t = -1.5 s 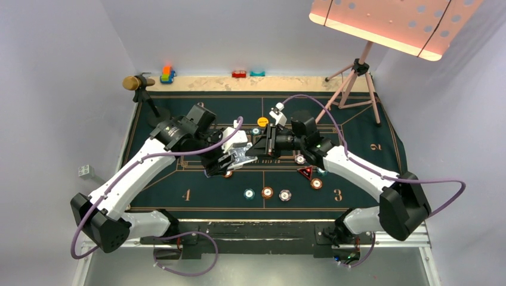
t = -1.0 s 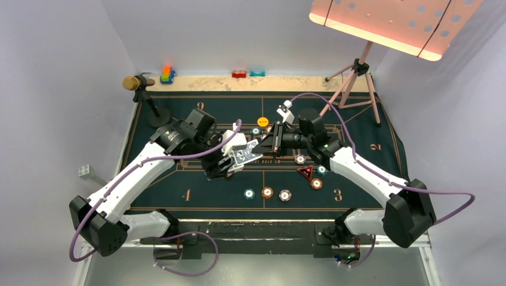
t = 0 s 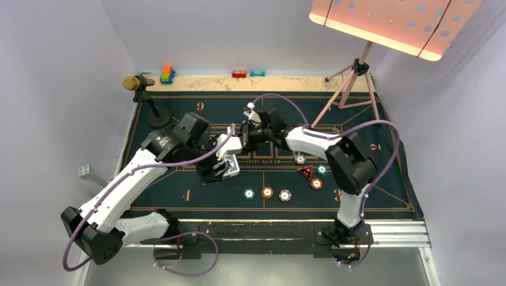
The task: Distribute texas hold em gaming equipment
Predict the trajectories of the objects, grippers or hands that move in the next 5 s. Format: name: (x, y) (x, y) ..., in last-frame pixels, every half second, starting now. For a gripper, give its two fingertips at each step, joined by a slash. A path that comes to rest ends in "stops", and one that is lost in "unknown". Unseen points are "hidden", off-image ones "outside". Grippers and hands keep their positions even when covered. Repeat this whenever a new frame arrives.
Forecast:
blue-backed playing card: (229, 166) (229, 166) (229, 165) (229, 164) (230, 163) (232, 162) (238, 158) (247, 149) (260, 133) (263, 121) (256, 121)
robot's right gripper: (229, 151)/(229, 151) (212, 153)/(219, 155) (228, 128)/(242, 132) (239, 147)/(250, 149) (230, 155)/(237, 156) (231, 157)/(236, 158) (239, 153)/(242, 154) (252, 146)/(252, 146) (271, 123)/(271, 123) (272, 117)/(272, 117) (261, 117)/(263, 119)

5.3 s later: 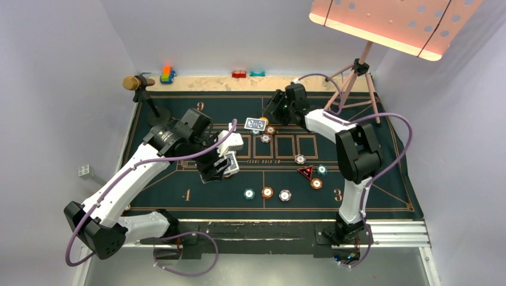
blue-backed playing card: (229, 164) (229, 164) (230, 163) (231, 163) (233, 162) (238, 158) (249, 153) (275, 149) (282, 166) (286, 177) (287, 180)
robot's right gripper: (262, 111)/(273, 118) (246, 127)/(259, 130) (231, 159)/(239, 158) (229, 159)/(234, 160) (234, 158)/(237, 159) (243, 153)/(244, 154) (252, 148)/(252, 148) (282, 146)/(282, 146) (291, 169)/(291, 169) (295, 172)/(304, 179) (272, 154)/(285, 157)

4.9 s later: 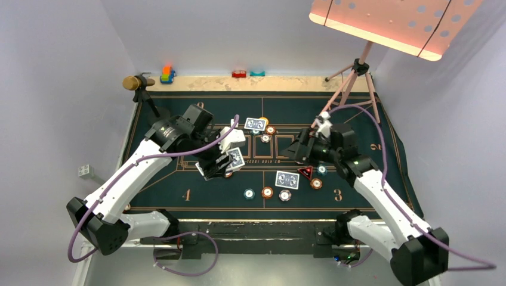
blue-backed playing card: (233, 160) (233, 160) (234, 162) (237, 161) (244, 153) hidden hidden hidden hidden hidden hidden
robot's right gripper: (280, 153)/(293, 158) (237, 153)/(246, 154) (228, 158)/(234, 159) (234, 156)/(238, 157) (245, 150)/(246, 150) (256, 140)/(256, 140) (226, 147)/(226, 147) (205, 147)/(209, 148) (213, 144)/(224, 147) (237, 121)/(248, 125) (230, 149)/(238, 151)

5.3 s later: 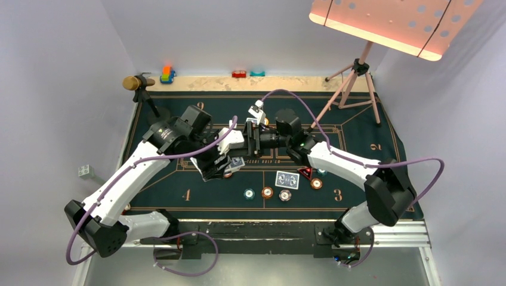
blue-backed playing card: (234, 161) (236, 161) (239, 158) (248, 149) (250, 122) stops
robot's right gripper: (227, 155)/(233, 156) (229, 157)/(232, 158) (237, 155)/(239, 155) (249, 147)/(249, 147) (252, 111)/(252, 111) (255, 114)/(255, 114) (256, 110)/(267, 116) (253, 128)/(266, 131) (234, 154)/(242, 153) (226, 163)/(234, 162) (228, 162)/(232, 162)

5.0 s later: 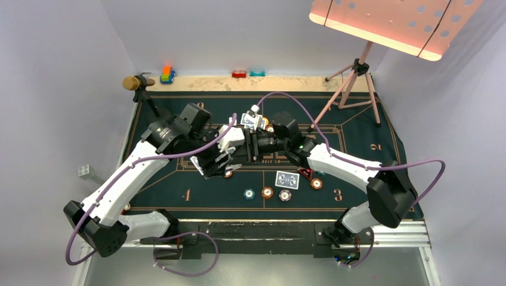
blue-backed playing card: (231, 162) (231, 160) (235, 156) (242, 153) (253, 151) (280, 156) (291, 174) stops
robot's right gripper: (228, 162)/(232, 162) (232, 159)/(235, 158) (240, 154)/(242, 154) (249, 150)/(249, 150) (263, 145)/(263, 145) (292, 155)/(292, 155) (300, 171)/(300, 171) (304, 172)/(313, 177) (252, 151)/(265, 152) (225, 159)/(236, 159) (226, 160)/(232, 161)

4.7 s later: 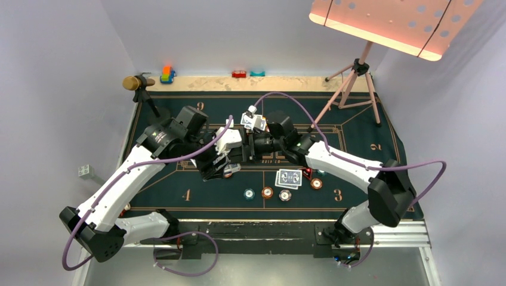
blue-backed playing card: (230, 163) (230, 162) (234, 160) (235, 160) (237, 157) (244, 151) (257, 139) (270, 126) hidden (253, 144) (254, 144)
robot's right gripper: (224, 162)/(233, 163) (233, 157)/(238, 158) (241, 154)/(244, 155) (235, 158)/(243, 159) (233, 161)/(238, 162) (246, 152)/(247, 152) (259, 141)/(259, 141) (276, 124)/(276, 124) (263, 137)/(263, 137) (253, 142)/(253, 142) (254, 144)/(254, 144)

